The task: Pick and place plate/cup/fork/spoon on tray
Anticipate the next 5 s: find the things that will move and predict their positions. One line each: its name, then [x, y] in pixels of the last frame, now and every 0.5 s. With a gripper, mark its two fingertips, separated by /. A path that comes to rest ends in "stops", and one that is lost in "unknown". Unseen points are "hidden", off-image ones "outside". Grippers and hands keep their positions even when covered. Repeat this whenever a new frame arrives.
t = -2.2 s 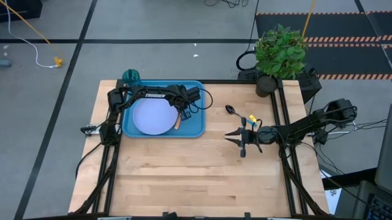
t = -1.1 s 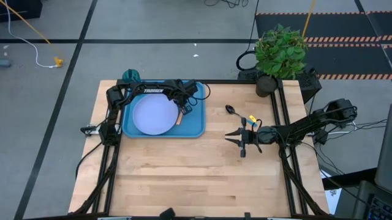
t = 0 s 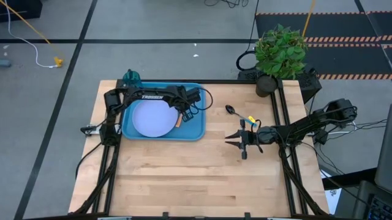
robot's left gripper: [183, 107]/[183, 107] [181, 108]/[181, 108] [180, 113]/[180, 113] [182, 118]/[182, 118] [186, 114]/[186, 115] [189, 110]/[189, 110] [186, 112]/[186, 112] [184, 113]/[184, 113] [185, 112]/[185, 112] [185, 107]/[185, 107] [184, 104]/[184, 104]
robot's right gripper: [225, 141]/[225, 138] [225, 141]/[225, 138] [225, 142]/[225, 139] [225, 142]/[225, 139] [225, 143]/[225, 141] [226, 149]/[225, 146] [227, 151]/[226, 148] stops

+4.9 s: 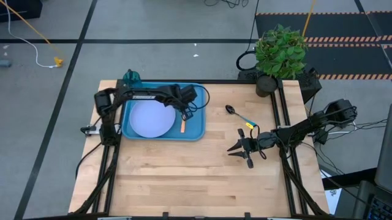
robot's left gripper: [185, 106]/[185, 106] [167, 109]/[167, 109] [172, 113]/[173, 113] [177, 109]/[178, 109] [183, 106]/[183, 106] [183, 99]/[183, 99] [184, 113]/[184, 113] [182, 122]/[182, 122] [186, 128]/[186, 128] stops
robot's right gripper: [228, 154]/[227, 151] [228, 155]/[227, 152] [228, 154]/[227, 151] [227, 153]/[227, 150] [227, 136]/[228, 133] [235, 121]/[238, 115] [235, 121]/[237, 114] [235, 121]/[238, 115] [236, 119]/[239, 113] stops

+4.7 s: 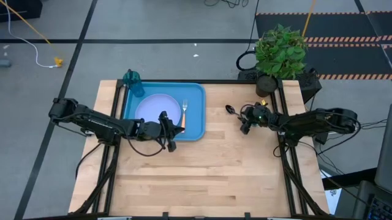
teal-handled spoon: [241, 116] [240, 116] [237, 118] [225, 118] [207, 119] [197, 119] [196, 117] [195, 114] stops
robot's left gripper: [185, 130]/[185, 130] [185, 131]/[185, 131] [183, 132]/[183, 132] [175, 131]/[175, 132] [161, 129]/[161, 129] [160, 133]/[160, 133] [160, 135]/[160, 135] stops
robot's right gripper: [237, 117]/[240, 113] [236, 118]/[238, 115] [234, 119]/[234, 118] [222, 118]/[222, 118] [206, 116]/[206, 116] [191, 118]/[191, 118] [187, 112]/[187, 112] [192, 111]/[192, 111] stops

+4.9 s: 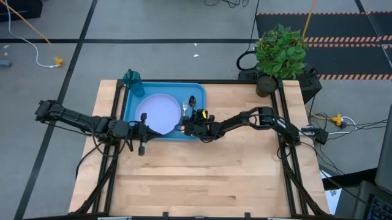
robot's left gripper: [162, 136]/[162, 136] [162, 136]/[162, 136] [163, 134]/[163, 134] [162, 129]/[162, 130] [162, 126]/[162, 126] [163, 125]/[163, 126] [163, 125]/[163, 125] [163, 125]/[163, 125] [163, 125]/[163, 125] [162, 123]/[162, 123] [161, 119]/[161, 119]
robot's right gripper: [193, 111]/[193, 111] [194, 111]/[195, 111] [189, 107]/[195, 106] [193, 120]/[195, 117] [213, 124]/[213, 124] [226, 125]/[226, 125] [234, 126]/[234, 126] [239, 130]/[239, 130] [245, 128]/[245, 128] stops

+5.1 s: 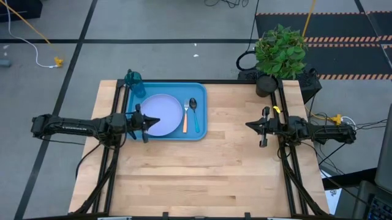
robot's left gripper: [160, 120]/[160, 120] [157, 126]/[157, 126] [154, 127]/[154, 127] [151, 126]/[151, 126] [152, 135]/[152, 135] stops

